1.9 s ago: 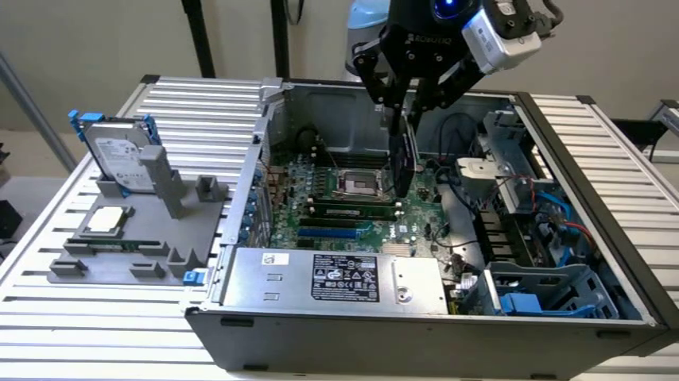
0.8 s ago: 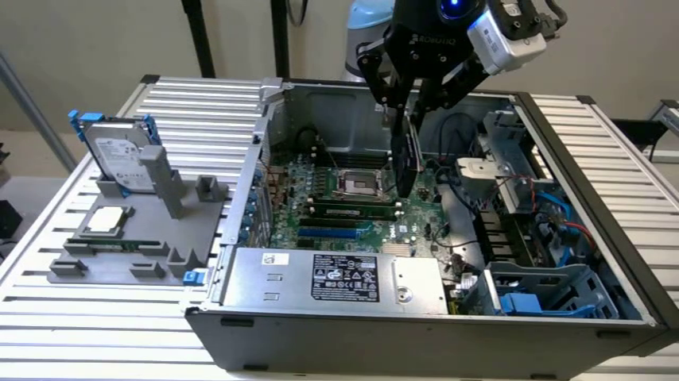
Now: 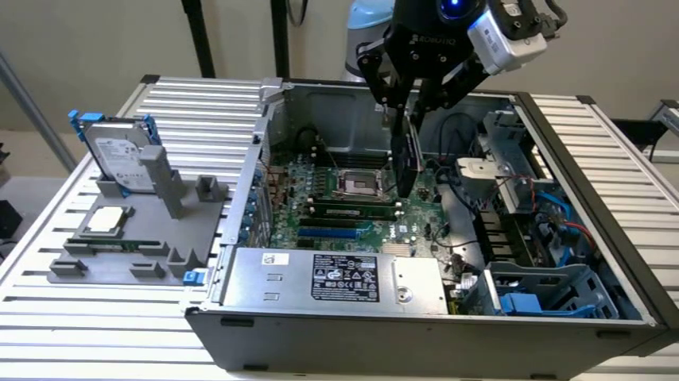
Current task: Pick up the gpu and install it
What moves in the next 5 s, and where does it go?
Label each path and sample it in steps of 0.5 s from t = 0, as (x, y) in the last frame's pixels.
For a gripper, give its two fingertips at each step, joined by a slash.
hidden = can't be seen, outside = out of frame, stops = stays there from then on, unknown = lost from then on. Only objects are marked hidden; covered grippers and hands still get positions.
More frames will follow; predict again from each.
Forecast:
graphics card with black cooler: (404, 149) (405, 150) (405, 150) (405, 151) (403, 152) (402, 153) (400, 153) (397, 154) (396, 156) stops
gripper: (411, 131)/(397, 130) (411, 131)/(396, 131) (410, 132)/(396, 133) (408, 134)/(395, 136) (407, 136)/(394, 139) (405, 138)/(394, 142) (404, 141)/(393, 145) (402, 144)/(392, 149) (401, 146)/(392, 152) (400, 148)/(392, 155) (398, 151)/(391, 158)

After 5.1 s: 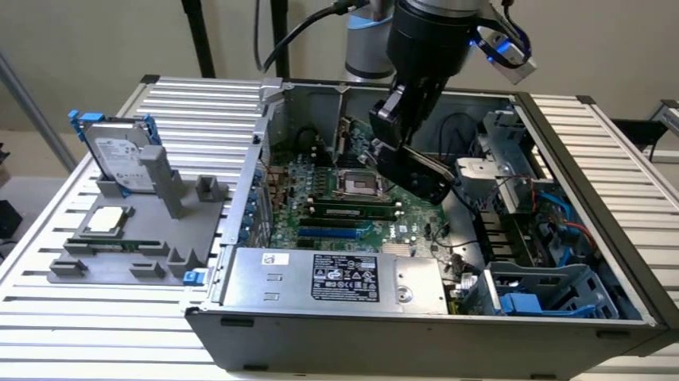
graphics card with black cooler: (392, 160) (389, 162) (388, 164) (387, 167) (385, 169) (384, 171) (381, 174) (370, 175) (360, 176) (349, 180) (338, 185)
gripper: (398, 151)/(391, 158) (397, 154)/(391, 162) (396, 157)/(391, 165) (394, 160)/(391, 168) (393, 162)/(391, 171) (392, 165)/(391, 174) (390, 167)/(390, 177) (380, 168)/(380, 177) (365, 170)/(364, 179) (354, 175)/(353, 184) (343, 180)/(342, 189)

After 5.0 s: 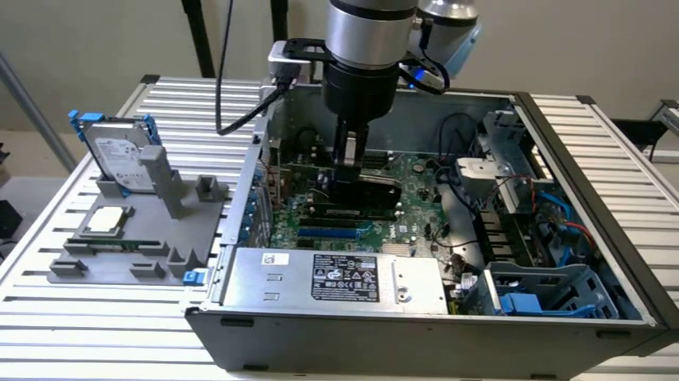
graphics card with black cooler: (338, 185) (335, 191) (331, 196) (327, 199) (326, 201) (325, 202) (324, 204) (323, 205) stops
gripper: (343, 180)/(342, 189) (340, 185)/(339, 195) (334, 190)/(334, 199) (331, 194)/(331, 203) (329, 197)/(329, 206) (329, 197)/(329, 206) (329, 197)/(328, 207) (328, 199)/(328, 209) stops

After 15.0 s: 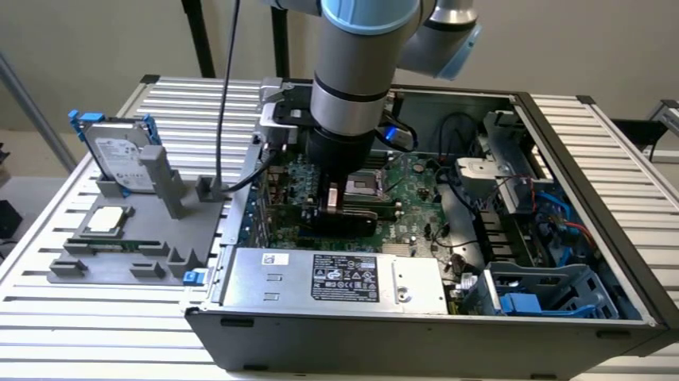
gripper: (323, 215)/(323, 224) (323, 214)/(322, 223) (323, 213)/(322, 222) (323, 213)/(322, 223) (322, 214)/(322, 223) (322, 214)/(322, 223) (322, 215)/(322, 224) (322, 215)/(322, 224) (322, 213)/(322, 223) (323, 204)/(322, 217) (323, 194)/(323, 208)

